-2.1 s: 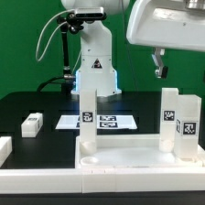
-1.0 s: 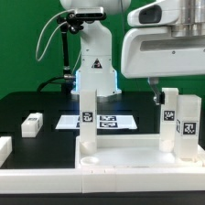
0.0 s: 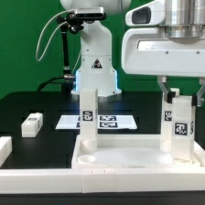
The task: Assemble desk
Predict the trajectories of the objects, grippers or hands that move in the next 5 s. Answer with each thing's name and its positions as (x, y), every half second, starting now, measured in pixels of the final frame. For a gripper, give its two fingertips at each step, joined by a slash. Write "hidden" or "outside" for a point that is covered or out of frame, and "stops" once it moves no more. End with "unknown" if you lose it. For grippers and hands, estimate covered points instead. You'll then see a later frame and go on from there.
white desk leg: (183, 128) (186, 130) stops
gripper: (175, 103)/(193, 104) (178, 104)/(188, 105) (177, 104)/(194, 107) (175, 109)/outside (169, 122)/outside (177, 121)/(194, 120) (179, 121)/(197, 123) (187, 121)/(196, 125) (179, 116)/outside (175, 110)/outside (165, 116)/(203, 112)

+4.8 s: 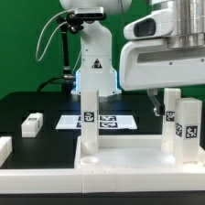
white desk leg: (187, 131) (185, 131) (187, 131) (188, 131) (189, 131) (190, 131) (190, 131) (190, 131) (191, 132) (188, 133) (181, 133)
white desk tabletop: (138, 155) (136, 154) (138, 155) (140, 155) (140, 155) (140, 155) (140, 155) (140, 154) (140, 153) (137, 150) (130, 147)
white desk leg: (90, 121) (89, 121) (90, 121) (91, 122) (91, 122) (91, 122) (91, 122) (91, 119) (92, 117) (92, 113) (93, 107)
white desk leg: (171, 121) (170, 121) (171, 121) (172, 121) (172, 121) (172, 121) (172, 121) (172, 120) (173, 120) (173, 118) (173, 117)
gripper: (165, 115)/outside (168, 116)/(201, 113) (176, 114)/(194, 115) (184, 113)/(194, 117) (174, 112)/(203, 119) (170, 114)/outside (172, 118)/outside (181, 117)/(199, 118) (187, 116)/(195, 121) (189, 116)/(192, 121) (185, 116)/(183, 121)

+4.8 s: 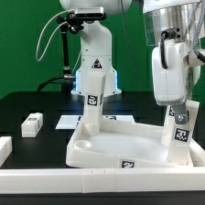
white desk leg: (183, 133) (179, 132) (176, 132) stops
white desk tabletop: (130, 146) (129, 149) (128, 152) stops
white desk leg: (94, 104) (92, 110) (91, 116) stops
white desk leg: (174, 116) (172, 118) (170, 120) stops
gripper: (186, 116)/(183, 121) (185, 116)/(183, 123) (159, 80)/(158, 83) (160, 84)/(160, 88) (95, 75)/(102, 72) (84, 71)/(104, 66) (25, 97)/(53, 94) (15, 104)/(45, 102) (9, 113)/(42, 108) (12, 116)/(44, 110) (8, 121)/(40, 116)

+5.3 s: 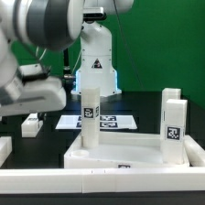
white desk leg: (32, 125) (32, 125) (32, 125) (32, 125) (32, 125) (32, 118) (32, 104) (35, 87) (53, 86) (60, 82) (67, 91)
gripper: (7, 121)/(37, 118) (12, 124)/(39, 123) (17, 127)/(42, 127) (22, 128)/(36, 127) (23, 128)/(35, 127) (24, 111)/(36, 111) (19, 112)/(32, 112) (23, 86)/(37, 85) (42, 75)/(58, 75) (58, 57)/(75, 56) (58, 71)/(76, 70)

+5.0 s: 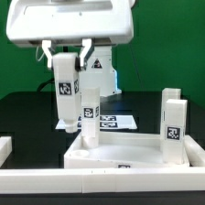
white desk leg: (67, 91) (72, 105) (78, 116) (83, 117) (82, 112) (81, 115) (80, 123) stops
gripper: (58, 71)/(76, 70) (61, 82)/(79, 83) (68, 98)/(86, 99) (74, 98)/(91, 98) (74, 97)/(91, 98) (68, 95)/(84, 96) (72, 103)/(89, 104) (74, 106)/(90, 108) (66, 106)/(98, 108) (63, 105)/(101, 108) (62, 100)/(99, 100)

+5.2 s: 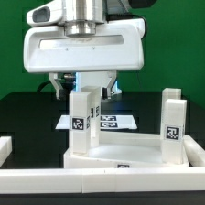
white desk leg: (174, 132) (175, 131) (176, 131) (181, 130) (187, 129) (184, 130) (184, 130) (184, 130) (187, 130) (186, 128) (184, 128)
white desk leg: (80, 124) (80, 124) (81, 125) (85, 126) (90, 127) (87, 127) (87, 127) (88, 128) (89, 128) stops
white desk tabletop: (127, 152) (128, 152) (129, 152) (133, 152) (138, 152) (136, 153) (135, 153) (135, 153) (138, 153) (138, 152) (136, 152)
gripper: (66, 100)/(103, 99) (61, 110)/(97, 110) (71, 110)/(86, 111) (76, 110)/(86, 112) (86, 112)/(85, 114) (84, 111)/(103, 113) (79, 114)/(109, 114) (78, 115)/(113, 115) (89, 115)/(102, 116) (98, 114)/(101, 117) (96, 116)/(98, 120)

